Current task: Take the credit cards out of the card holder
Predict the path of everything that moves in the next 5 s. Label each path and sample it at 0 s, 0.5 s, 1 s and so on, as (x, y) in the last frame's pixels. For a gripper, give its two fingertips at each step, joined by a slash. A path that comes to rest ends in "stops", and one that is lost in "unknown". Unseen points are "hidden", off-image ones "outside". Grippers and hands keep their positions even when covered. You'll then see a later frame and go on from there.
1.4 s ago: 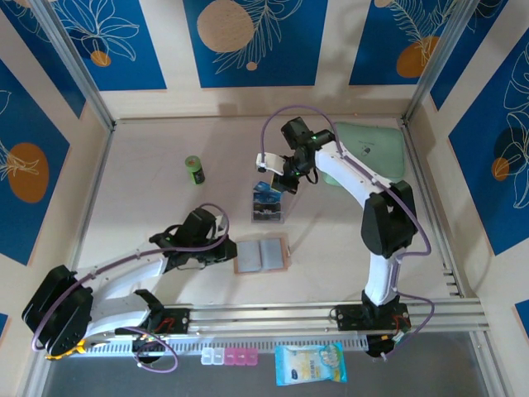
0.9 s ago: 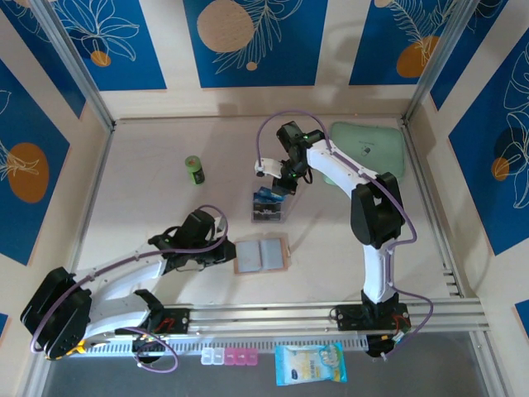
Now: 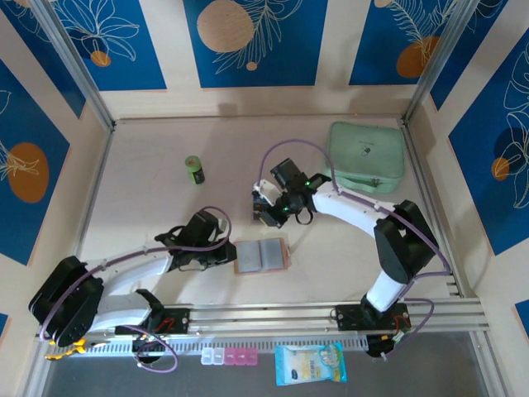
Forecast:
robot's left gripper: (234, 256)/(236, 256) (235, 259)/(235, 259) (235, 259)/(235, 259) (234, 259)/(235, 259) (234, 259)/(234, 259) (234, 259)/(234, 259) (233, 259)/(234, 259) (235, 251)/(240, 250) (239, 253)/(247, 250) (243, 253)/(251, 251) (247, 251)/(252, 249)
robot's right gripper: (265, 219)/(267, 217) (265, 227)/(266, 227) (270, 240)/(270, 240) (259, 252)/(261, 252) (250, 252)/(254, 252) (251, 255)/(257, 255) (256, 254)/(262, 254) stops

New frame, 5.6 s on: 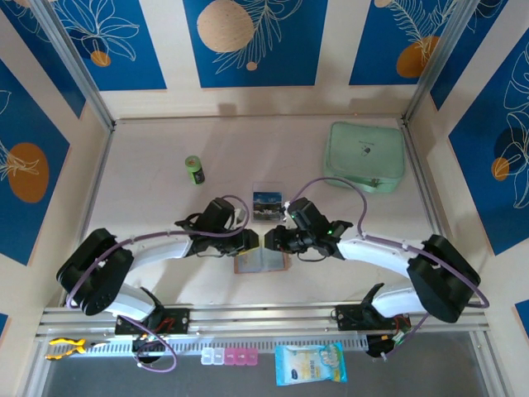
robot's left gripper: (252, 248)/(259, 245) (260, 249)/(271, 245) (268, 249)/(280, 245) (272, 250)/(283, 246) (268, 243)/(279, 240) (246, 247)/(252, 245) (245, 250)/(246, 249) (244, 253)/(244, 253) stops
robot's right gripper: (266, 242)/(271, 243) (289, 237)/(296, 239) (298, 237)/(305, 240) (300, 240)/(307, 244) (296, 242)/(303, 245) (278, 242)/(285, 244) (266, 247)/(273, 249) (263, 251)/(270, 253) (261, 252)/(267, 253) (261, 254)/(265, 254) (259, 252)/(261, 253)

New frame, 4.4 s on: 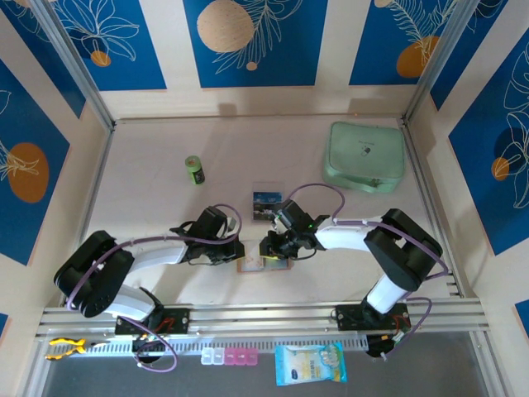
pale pink credit card: (252, 256) (252, 255) (252, 255) (251, 255) (251, 254) (251, 254) (251, 254) (258, 254) (264, 253) stops
robot's right gripper: (261, 254)/(266, 254) (259, 253)/(262, 254) (259, 251)/(261, 252) (260, 251)/(262, 251) (259, 249)/(261, 249) (259, 249)/(261, 250) (260, 250)/(260, 250) (266, 250)/(267, 250) (273, 250)/(273, 250) stops

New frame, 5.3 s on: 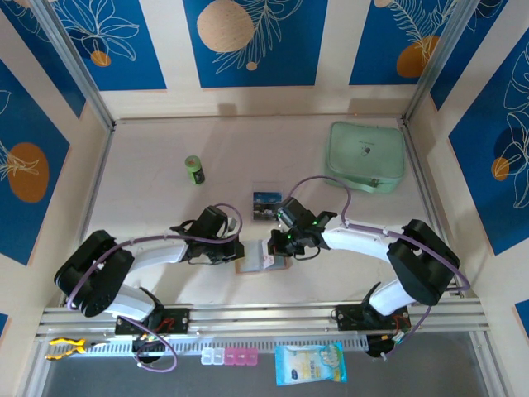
pale pink credit card: (268, 254) (270, 239) (273, 225) (275, 210) (274, 199) (272, 188) stops
robot's left gripper: (243, 255)/(243, 255) (242, 255)/(243, 255) (240, 254)/(242, 254) (238, 253)/(240, 252) (236, 254)/(238, 253) stops
robot's right gripper: (271, 251)/(272, 251) (273, 244)/(274, 244) (276, 234)/(276, 234) (281, 210)/(281, 209) (277, 187)/(277, 187) (274, 181)/(274, 180) (276, 182)/(276, 179) (273, 193)/(276, 180) (276, 191)/(280, 177) (275, 178)/(282, 163) (276, 177)/(282, 163)

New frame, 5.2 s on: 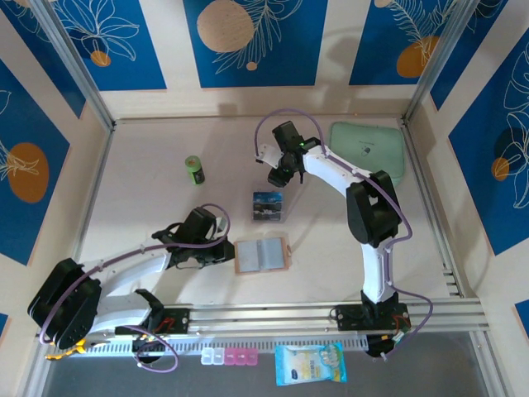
robot's right gripper: (276, 179)/(282, 165) (277, 177)/(284, 163) (268, 196)/(275, 190) (266, 236)/(268, 235) (253, 252)/(261, 252) (249, 254)/(257, 254) (247, 255)/(255, 255) (251, 255)/(260, 255) (250, 256)/(258, 255) (243, 256)/(251, 256) (248, 257)/(256, 256)

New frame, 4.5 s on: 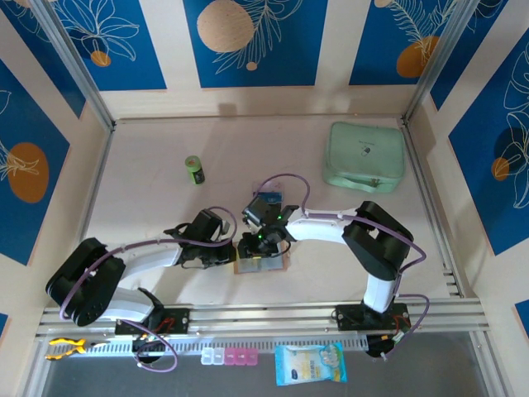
robot's left gripper: (234, 258)/(235, 258) (234, 258)/(235, 258) (234, 258)/(234, 258) (234, 254)/(234, 254) (242, 247)/(247, 244) (244, 250)/(251, 247) (250, 250)/(253, 248) (258, 244)/(261, 242) (264, 246)/(272, 241) (274, 247)/(284, 242) (270, 238)/(279, 233)
robot's right gripper: (243, 256)/(251, 256) (248, 257)/(256, 257) (256, 256)/(258, 255) (261, 253)/(261, 253) (263, 254)/(263, 254) (262, 251)/(263, 251) (264, 252)/(269, 252) (266, 249)/(268, 249) (274, 259)/(275, 259) (293, 244)/(295, 245) (281, 254)/(282, 254)

